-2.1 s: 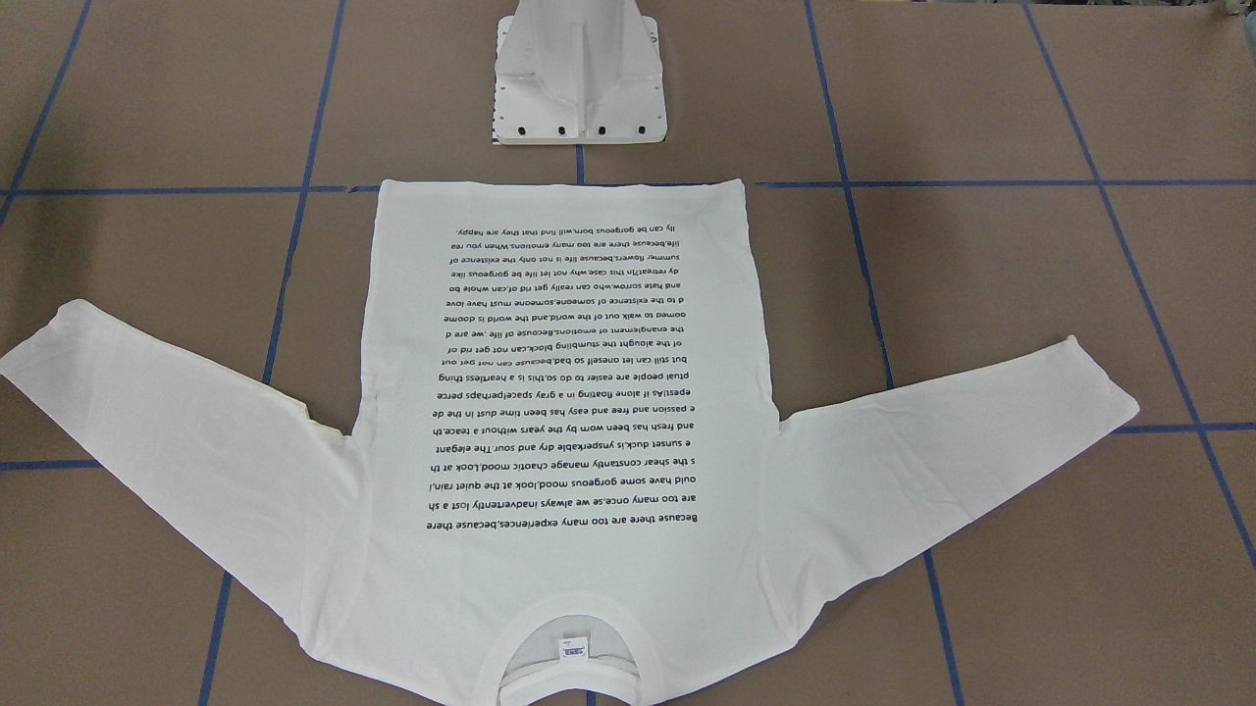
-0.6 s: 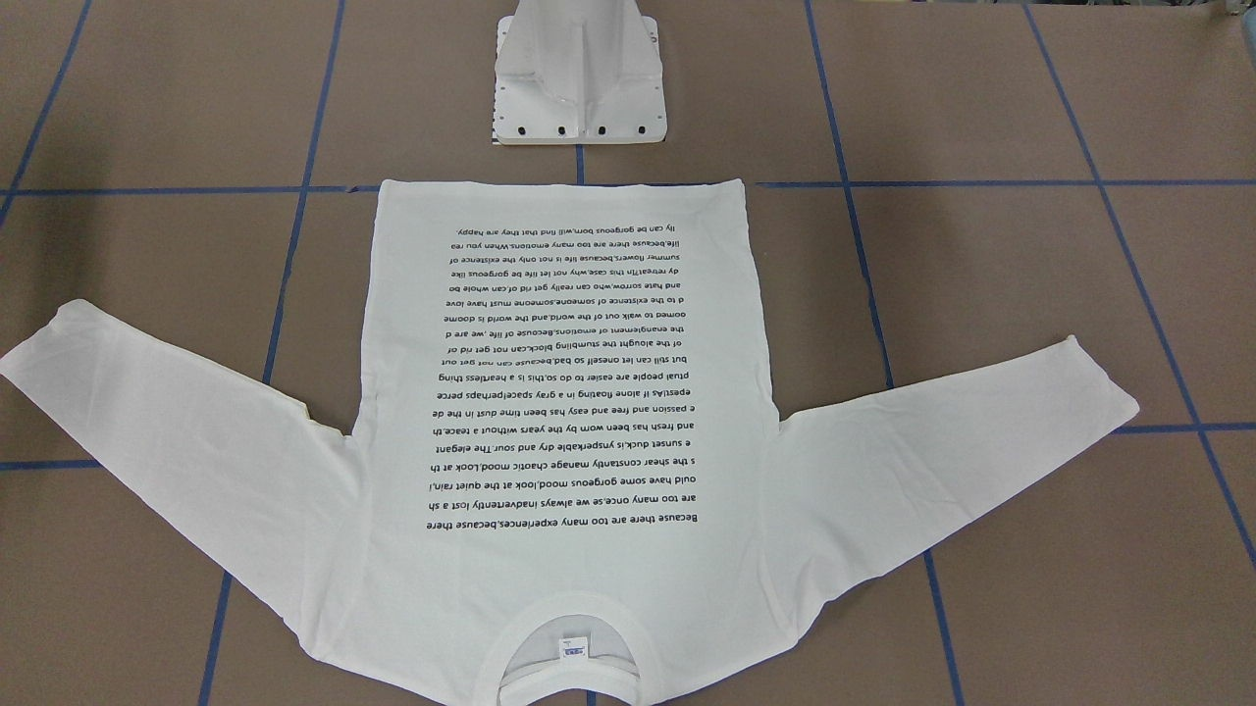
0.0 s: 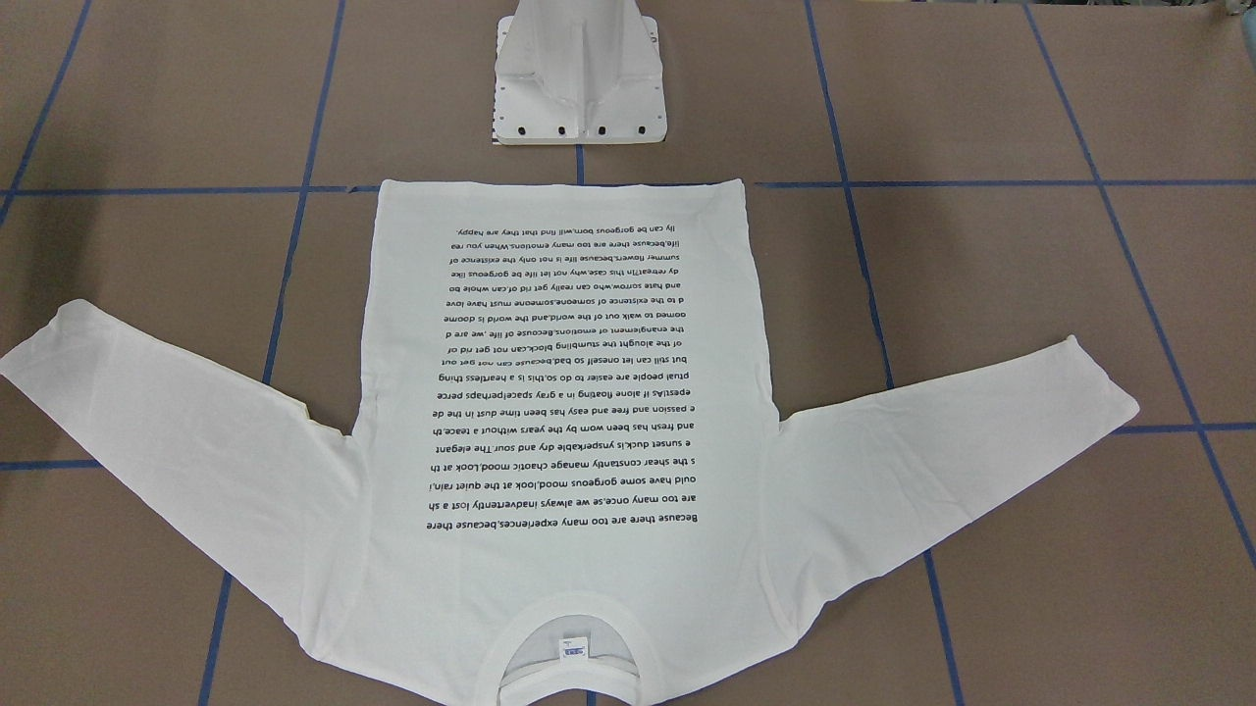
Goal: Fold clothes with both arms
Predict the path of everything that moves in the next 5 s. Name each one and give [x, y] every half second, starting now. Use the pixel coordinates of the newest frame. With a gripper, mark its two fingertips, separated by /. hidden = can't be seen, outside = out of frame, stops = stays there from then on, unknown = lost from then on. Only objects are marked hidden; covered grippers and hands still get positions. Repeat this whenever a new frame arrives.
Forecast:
white long-sleeve printed shirt: [569, 461] [569, 461] [569, 461] [569, 461] [569, 461] [569, 461] [583, 461] [598, 461] [613, 461] [620, 460] [624, 459]
robot's right gripper: outside [17, 365]/outside [40, 372]/outside [45, 371]/outside [29, 367]/[21, 365] [35, 365]/[34, 365] [131, 393]/[129, 393] [313, 423]/[312, 422] [530, 413]/[528, 413] [704, 404]/[702, 404] [751, 388]/[749, 388]

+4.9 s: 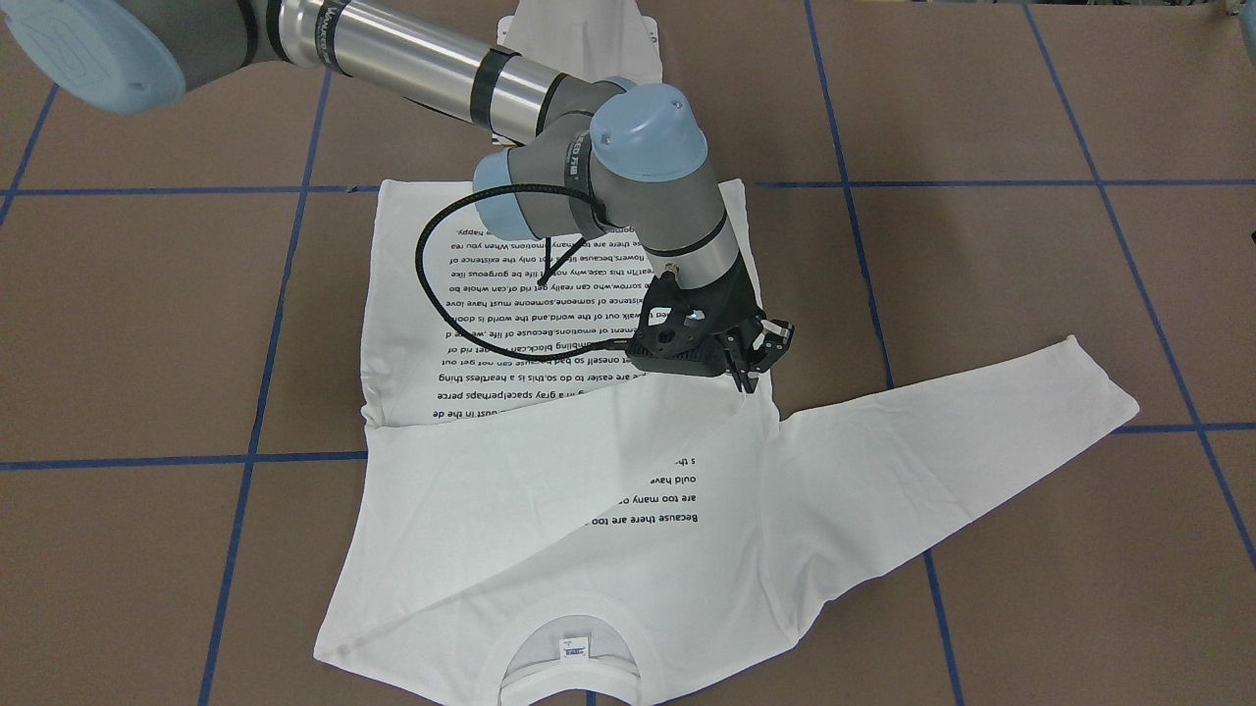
robot's left gripper: outside outside outside/[1253, 253] outside/[1228, 336] [1221, 398]/[1162, 393] [1161, 403]/[1109, 399] [1146, 401]/[1100, 397] [1147, 402]/[1104, 399] [1144, 403]/[1109, 401] [1140, 407]/[1124, 406] [1132, 411]/[1131, 411]
robot's right gripper: [750, 389]/[748, 388] [757, 399]/[744, 397] [795, 401]/[728, 391] [603, 405]/[537, 384] [365, 425]/[312, 395] [274, 427]/[221, 399] stops

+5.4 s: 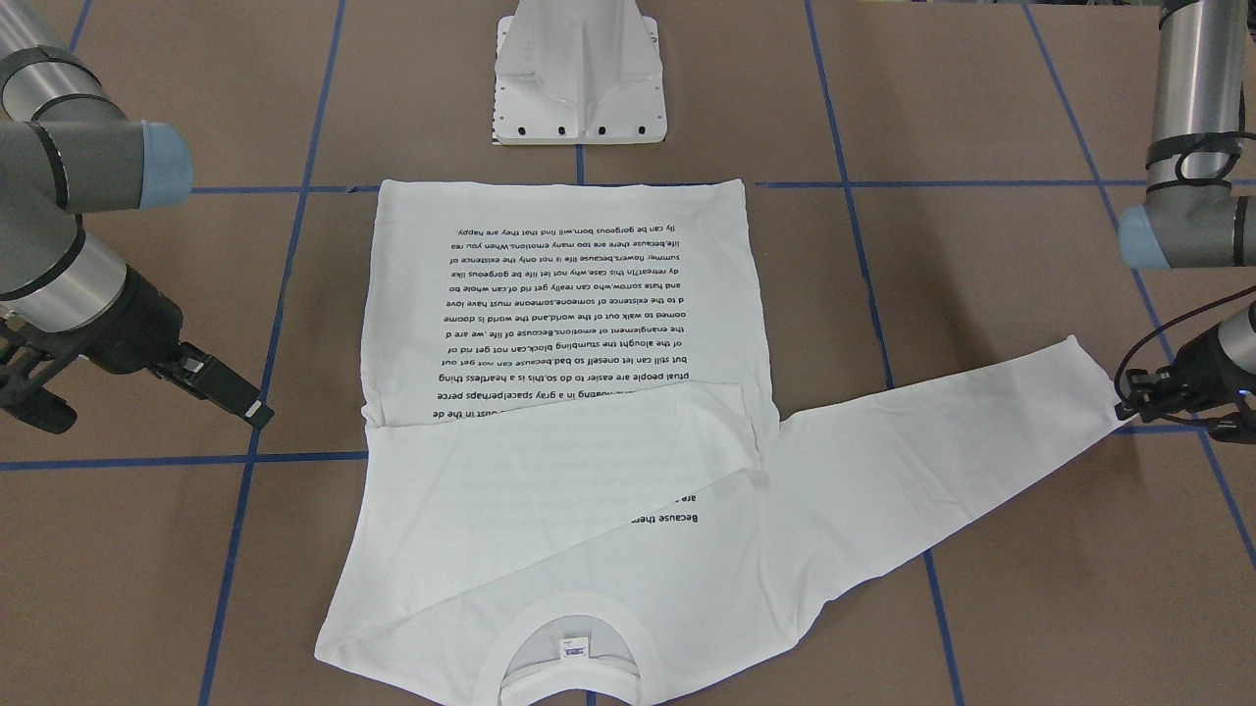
white long-sleeve printed shirt: [624, 459] [624, 459] [624, 459] [624, 459] [624, 459] [624, 459] [621, 459] [616, 459] [601, 457] [582, 454] [572, 452]
robot's left gripper: [1140, 416]/[1120, 414] [1147, 415]/[1112, 412] [1151, 411]/[1114, 408] [1149, 411]/[1113, 408] [1148, 410]/[1112, 407] [1134, 408]/[1106, 406] [1109, 407]/[1107, 407] [1064, 385]/[1062, 384] [856, 344]/[854, 344] [627, 345]/[625, 345] [464, 391]/[462, 391]
robot's right gripper: [267, 420]/[214, 394] [264, 420]/[211, 393] [261, 414]/[209, 388] [258, 411]/[206, 384] [257, 408]/[205, 382] [255, 409]/[203, 383] [252, 406]/[201, 380] [250, 406]/[198, 379] [165, 407]/[115, 381] [67, 387]/[14, 367] [58, 373]/[6, 354]

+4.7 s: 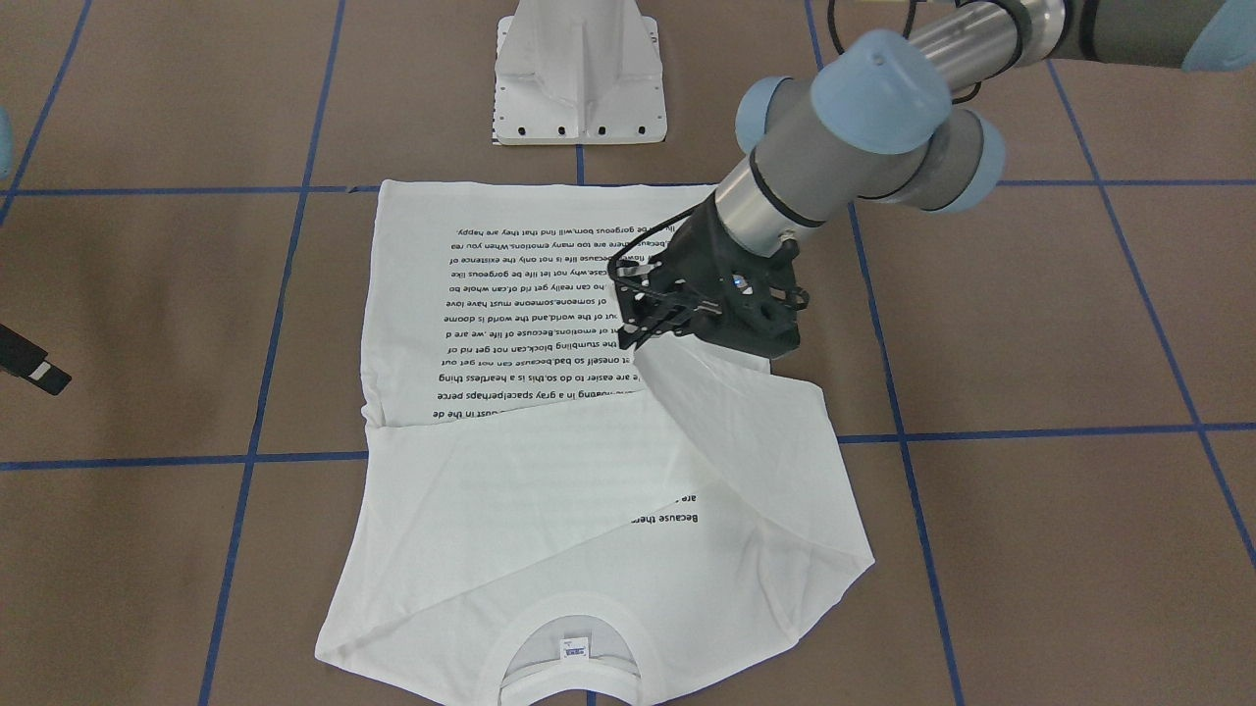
robot's left gripper: [553, 371]/[551, 370] [445, 384]/[442, 383] [395, 365]/[393, 365] [382, 363]/[375, 361] [403, 356]/[342, 340] [506, 329]/[448, 316] [627, 289]/[572, 272] [649, 286]/[595, 270] [659, 293]/[604, 277] [663, 294]/[609, 279] [676, 294]/[623, 282]
robot's right gripper: [60, 384]/[7, 364] [58, 368]/[5, 349] [58, 363]/[5, 346] [55, 363]/[3, 345] [67, 356]/[15, 340] [224, 291]/[176, 275] [386, 203]/[342, 184] [405, 181]/[369, 160] [414, 188]/[382, 168] [403, 191]/[383, 178] [396, 184]/[395, 184]

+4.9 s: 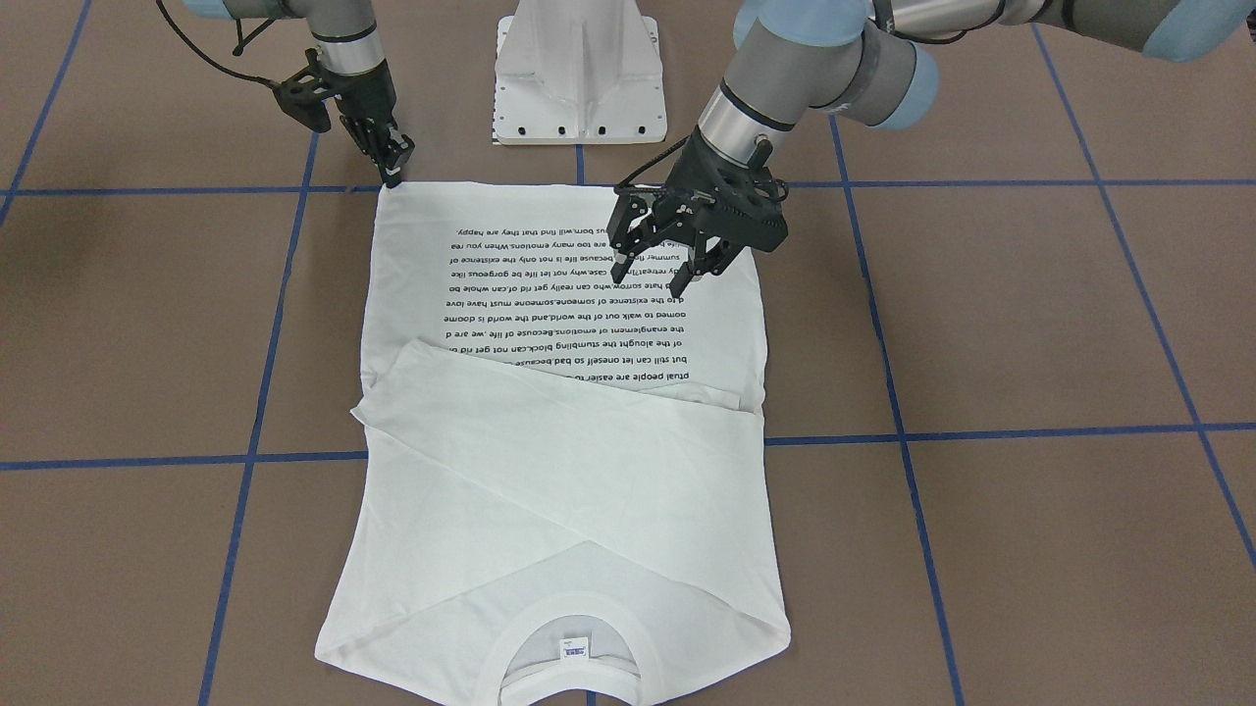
white long-sleeve printed shirt: [563, 449] [563, 449] [563, 449] [563, 449] [563, 449] [563, 448] [562, 441] [561, 434] [568, 411] [575, 386] [578, 395]
robot's left gripper: [674, 295]/[620, 283] [728, 239]/[681, 238] [759, 180]/[721, 189] [755, 172]/[719, 183] [751, 181]/[717, 191] [747, 187]/[719, 196] [729, 185]/[726, 186] [711, 150]/[709, 150] [703, 90]/[702, 90] [717, 98]/[716, 98] [733, 251]/[732, 251]
robot's right gripper: [395, 185]/[394, 184] [398, 181]/[398, 181] [396, 186]/[395, 186] [394, 187]/[394, 187] [391, 188]/[391, 188] [391, 188]/[390, 188] [390, 188]/[390, 187] [390, 167]/[390, 167] [388, 122]/[388, 122] [372, 131]/[371, 131] [346, 285]/[345, 285]

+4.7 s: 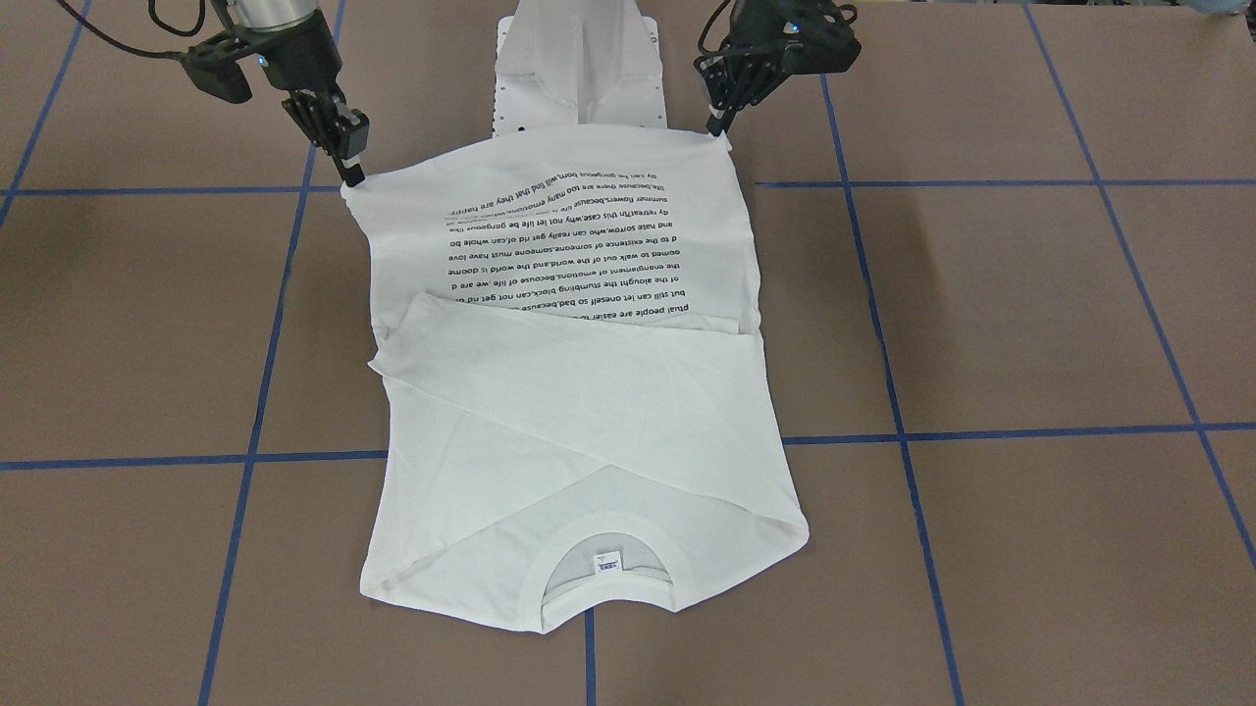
white long-sleeve printed shirt: [577, 378] [578, 404] [580, 429] [581, 454] stops
robot's left gripper: [715, 135]/[713, 135] [760, 306]/[758, 307] [793, 427]/[791, 427] [791, 479]/[789, 479] [811, 500]/[807, 501] [841, 505]/[833, 507] [856, 500]/[829, 505] stops
robot's right gripper: [360, 168]/[359, 168] [327, 343]/[326, 342] [317, 471]/[316, 470] [345, 515]/[344, 515] [351, 529]/[343, 525] [363, 538]/[329, 519] [381, 414]/[344, 389] [391, 359]/[362, 329] [394, 358]/[366, 328] [394, 355]/[377, 334] [393, 340]/[393, 338]

